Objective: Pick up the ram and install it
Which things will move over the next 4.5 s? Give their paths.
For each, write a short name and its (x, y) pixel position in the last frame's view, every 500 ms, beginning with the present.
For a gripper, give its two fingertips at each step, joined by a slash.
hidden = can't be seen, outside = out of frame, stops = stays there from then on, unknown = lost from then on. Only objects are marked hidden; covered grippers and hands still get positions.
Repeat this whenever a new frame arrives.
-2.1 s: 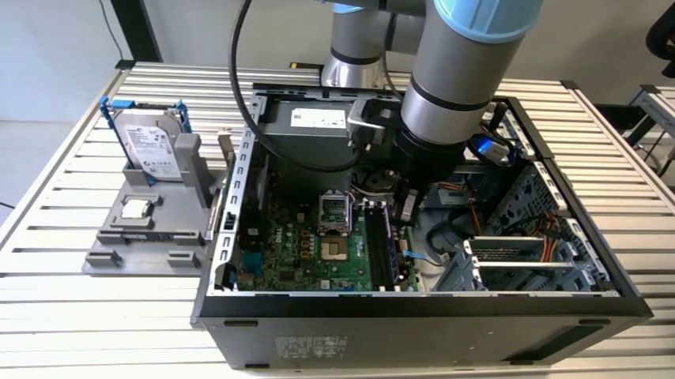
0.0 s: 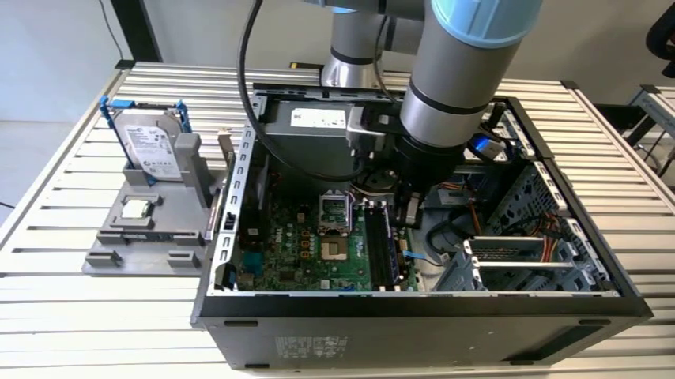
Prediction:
gripper: (396, 223)/(396, 223) (396, 225)/(396, 225) (395, 227)/(395, 227) (394, 229)/(394, 229) (392, 232)/(392, 232) (392, 234)/(392, 234) (395, 226)/(395, 226) (398, 216)/(398, 216) (402, 207)/(402, 207) (406, 196)/(406, 196)

